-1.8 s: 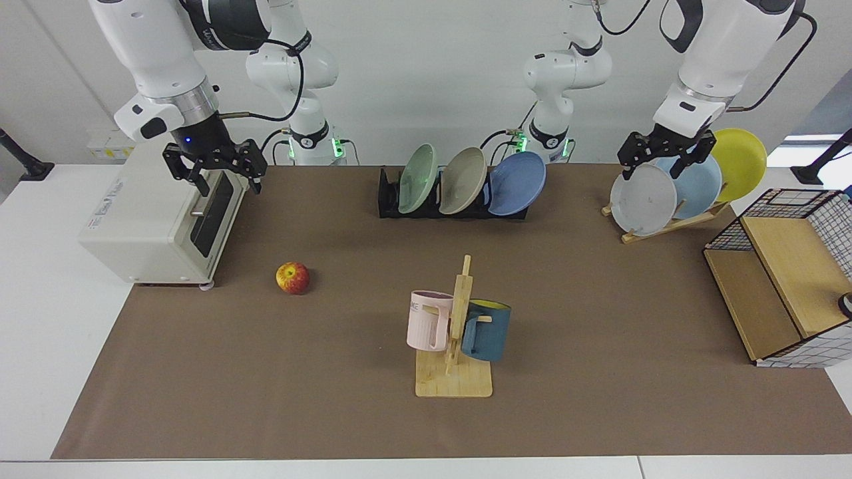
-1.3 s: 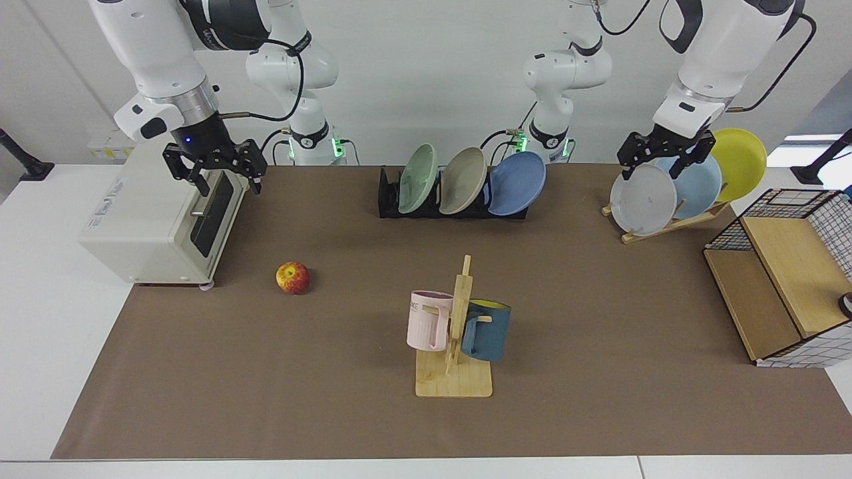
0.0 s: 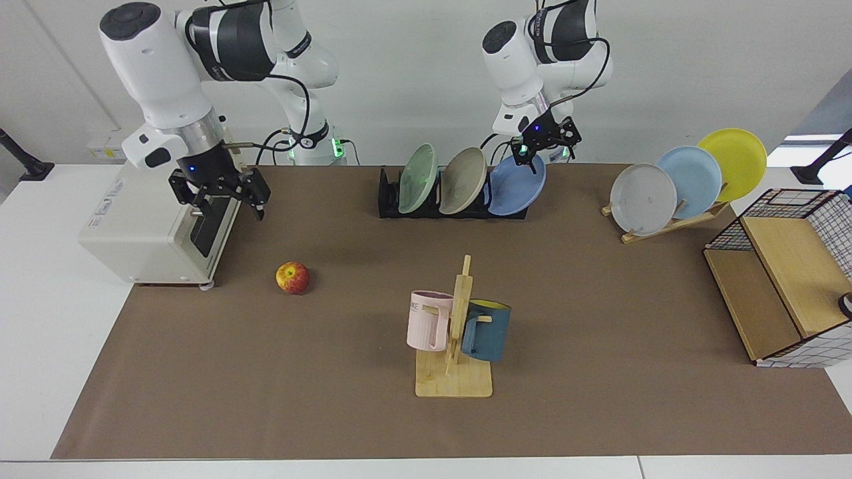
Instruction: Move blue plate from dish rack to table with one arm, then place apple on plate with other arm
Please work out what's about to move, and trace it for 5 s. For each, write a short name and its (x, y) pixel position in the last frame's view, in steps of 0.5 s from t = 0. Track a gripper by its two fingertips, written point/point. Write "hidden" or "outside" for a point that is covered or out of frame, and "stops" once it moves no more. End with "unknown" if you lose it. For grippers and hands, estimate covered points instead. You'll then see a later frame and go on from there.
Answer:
blue plate: (515, 184) (515, 184) (515, 184) (515, 184) (517, 182) (519, 177) (532, 172) (541, 208) (521, 242) (477, 255) (457, 257)
red-yellow apple: (293, 277) (293, 277) (293, 277) (293, 277) (292, 278) (292, 279) (290, 281) (272, 266) (259, 251) stops
robot's left gripper: (536, 172)/(572, 158) (522, 183)/(555, 171) (528, 184)/(554, 174) (538, 183)/(549, 179) (542, 178)/(546, 177) (540, 158)/(543, 157) (582, 150)/(585, 148) (598, 215)/(600, 215) (546, 241)/(549, 241) (500, 257)/(502, 257) (483, 251)/(485, 251)
robot's right gripper: (213, 217)/(259, 217) (259, 276)/(299, 278) (272, 279)/(309, 281) (272, 281)/(308, 283) (276, 283)/(311, 284) (281, 285)/(308, 286) (274, 290)/(303, 291) (254, 279)/(286, 280) (248, 256)/(282, 257) stops

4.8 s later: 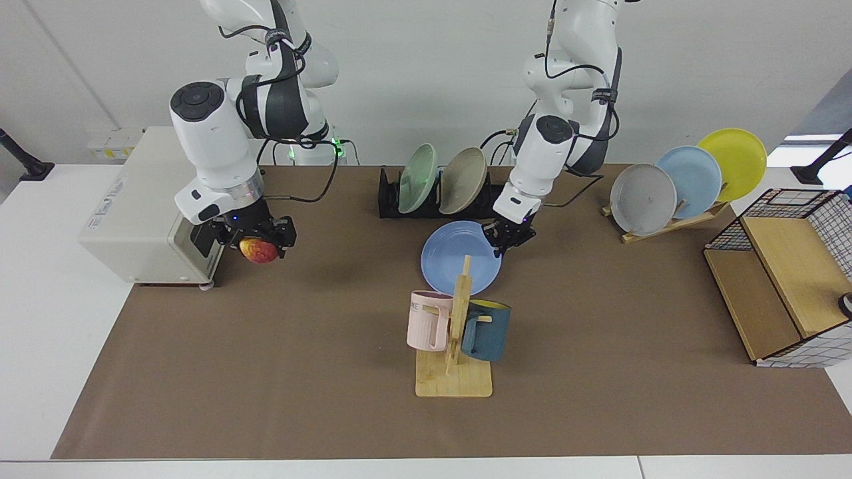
red-yellow apple: (258, 246) (259, 247) (282, 245) (305, 241) (340, 239) (411, 239) (442, 241) (445, 251) stops
robot's left gripper: (485, 252)/(487, 252) (483, 250)/(485, 250) (482, 251)/(510, 249) (548, 246)/(586, 239) (625, 202)/(669, 193) (651, 184)/(694, 177) stops
robot's right gripper: (249, 256)/(282, 257) (251, 255)/(284, 256) (265, 254)/(299, 254) (303, 248)/(336, 249) (371, 231)/(402, 234) (418, 236)/(446, 241) (428, 256)/(453, 261) (429, 254)/(460, 261) (435, 240)/(471, 246) (354, 243)/(396, 247) (253, 236)/(299, 236)

